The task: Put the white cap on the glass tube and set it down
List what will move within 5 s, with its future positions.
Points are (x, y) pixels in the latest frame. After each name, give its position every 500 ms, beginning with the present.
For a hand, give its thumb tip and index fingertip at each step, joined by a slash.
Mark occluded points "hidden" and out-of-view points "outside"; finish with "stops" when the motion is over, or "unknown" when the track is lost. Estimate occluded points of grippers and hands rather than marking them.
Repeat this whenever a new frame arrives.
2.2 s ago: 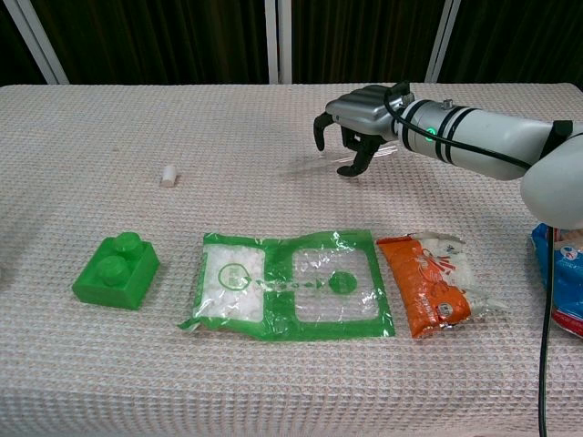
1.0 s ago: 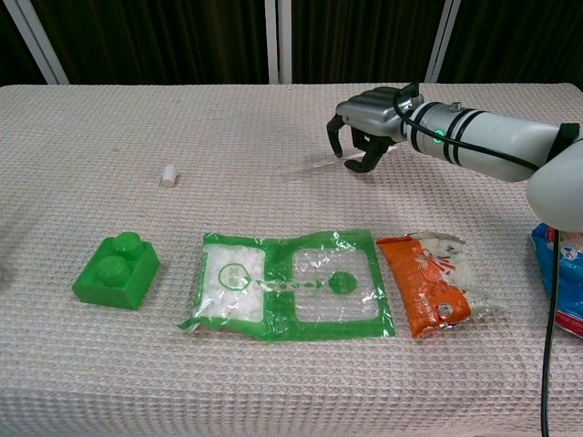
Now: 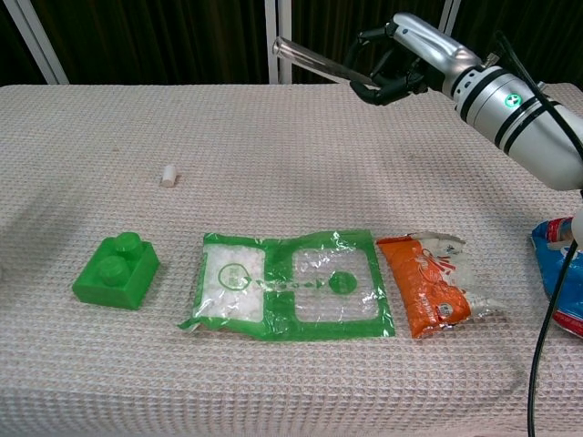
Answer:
clear glass tube: (341, 73) (385, 46) (395, 56) (396, 62) (398, 64) (397, 62) (401, 53) (404, 52) (406, 55) (407, 59) (380, 64)
small white cap: (169, 176) (169, 176) (170, 176) (173, 177) (171, 179) (165, 183) (165, 184) (165, 184) (164, 184) (165, 182) (150, 125)
left robot hand: outside (106, 143)/(126, 137) (147, 139)/(163, 157) (161, 147)/(176, 165) (161, 149)/(173, 168) (147, 147)/(160, 171) (157, 158)/(168, 159) (159, 176)/(174, 165) (160, 187)/(172, 175) (161, 185)/(172, 176) (144, 127)/(157, 117)
right robot hand: (352, 84)/(346, 71) (399, 56)/(393, 44) (407, 65)/(402, 53) (409, 71)/(403, 59) (412, 73)/(406, 61) (410, 71)/(405, 59) (413, 62)/(408, 50) (417, 62)/(411, 49) (418, 64)/(412, 51) (419, 67)/(414, 55) (394, 73)/(388, 62)

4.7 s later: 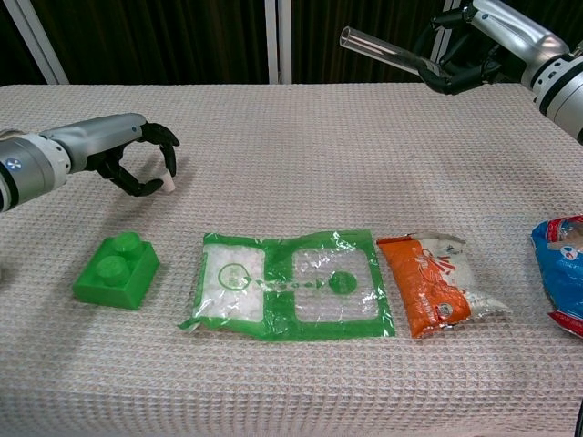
clear glass tube: (407, 61) (362, 66) (303, 65) (276, 65) (268, 62) (263, 60) (261, 59) (263, 61) (273, 65) (300, 85) (313, 131)
small white cap: (166, 180) (140, 88) hidden hidden hidden hidden hidden (207, 1) (215, 10) (235, 52) (248, 116)
left robot hand: (161, 182)/(173, 175) (132, 91)/(146, 78) outside outside outside outside (185, 0)/(201, 0) (190, 0)/(204, 0) (171, 2)/(185, 0) (120, 18)/(132, 1) (102, 56)/(121, 7)
right robot hand: (420, 68)/(414, 56) (376, 77)/(370, 65) (317, 78)/(311, 71) (291, 79)/(285, 73) (283, 78)/(277, 71) (276, 75)/(272, 68) (274, 74)/(270, 66) (275, 74)/(271, 67) (287, 79)/(281, 72) (313, 98)/(309, 89) (321, 139)/(319, 130)

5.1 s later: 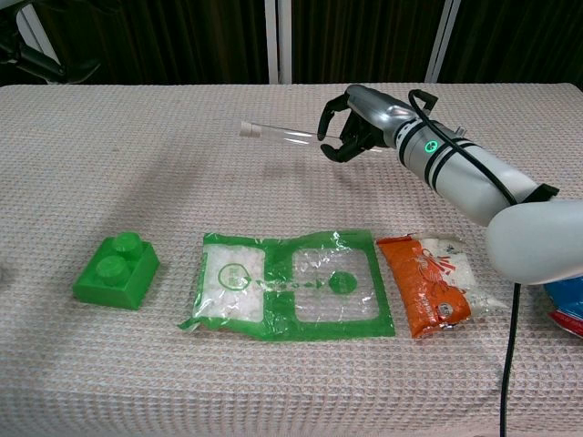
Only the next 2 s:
clear glass tube: (316, 140) (318, 157) (325, 163) stops
small white cap: (251, 129) (255, 157) (262, 153) stops
left robot hand: (98, 64)/(118, 8) (95, 70)/(113, 18) (84, 66)/(102, 13) outside outside
right robot hand: (322, 147)/(321, 138) (324, 162)/(323, 149) (332, 166)/(329, 124) (474, 67)/(477, 13) outside

